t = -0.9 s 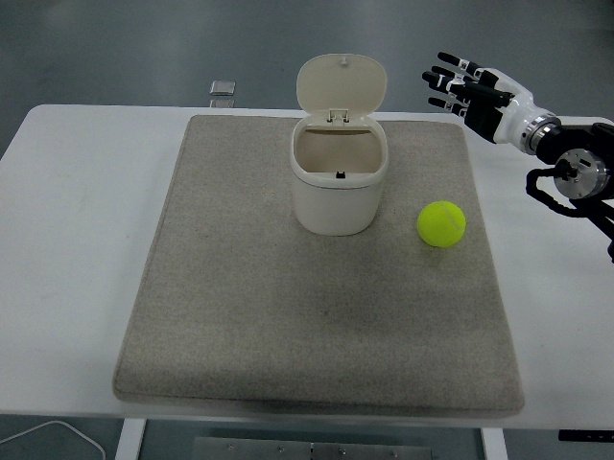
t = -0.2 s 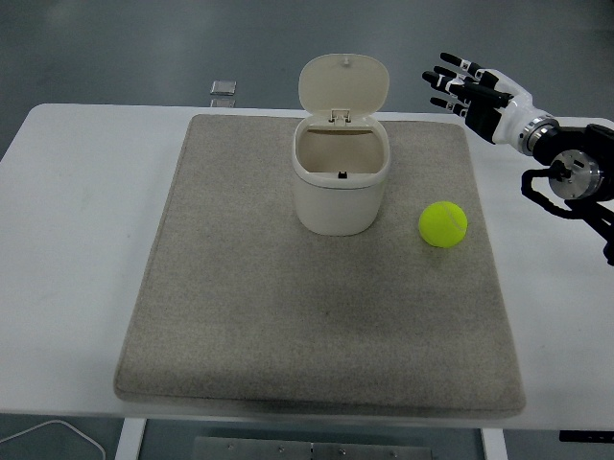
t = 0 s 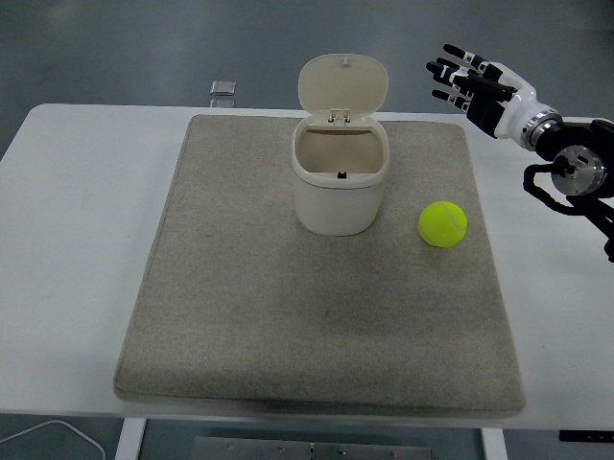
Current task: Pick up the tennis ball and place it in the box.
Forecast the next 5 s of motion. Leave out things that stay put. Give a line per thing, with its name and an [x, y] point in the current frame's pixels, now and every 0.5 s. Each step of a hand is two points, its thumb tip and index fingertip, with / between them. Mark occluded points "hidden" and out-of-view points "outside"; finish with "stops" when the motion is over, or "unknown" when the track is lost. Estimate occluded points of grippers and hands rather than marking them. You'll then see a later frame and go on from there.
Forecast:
black and white robot hand: [427, 65]/[444, 47] [439, 70]/[455, 49] [455, 86]/[472, 55] [437, 122]/[442, 72] [434, 156]/[425, 94] [452, 189]/[427, 125] [461, 221]/[426, 160] [455, 239]/[419, 180] [449, 252]/[413, 198] [445, 251]/[412, 209] [445, 242]/[416, 207]

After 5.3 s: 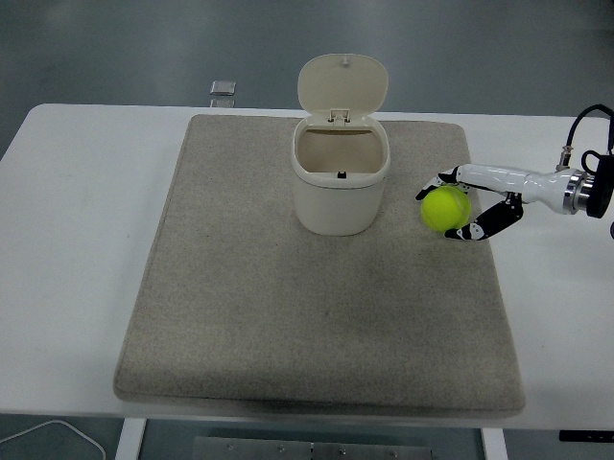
yellow tennis ball: [446, 210] [462, 127] [402, 126] [367, 119] [352, 128] [352, 135] [350, 165] [348, 173] stops
black and white robot hand: [445, 234]/[416, 198] [459, 156]/[429, 113] [401, 156]/[367, 113] [365, 148]/[334, 104] [348, 155]/[320, 113] [348, 162]/[322, 121] [354, 166]/[322, 110] [386, 157]/[351, 96] [417, 140]/[390, 85] [444, 106]/[439, 60] [457, 83]/[463, 50]

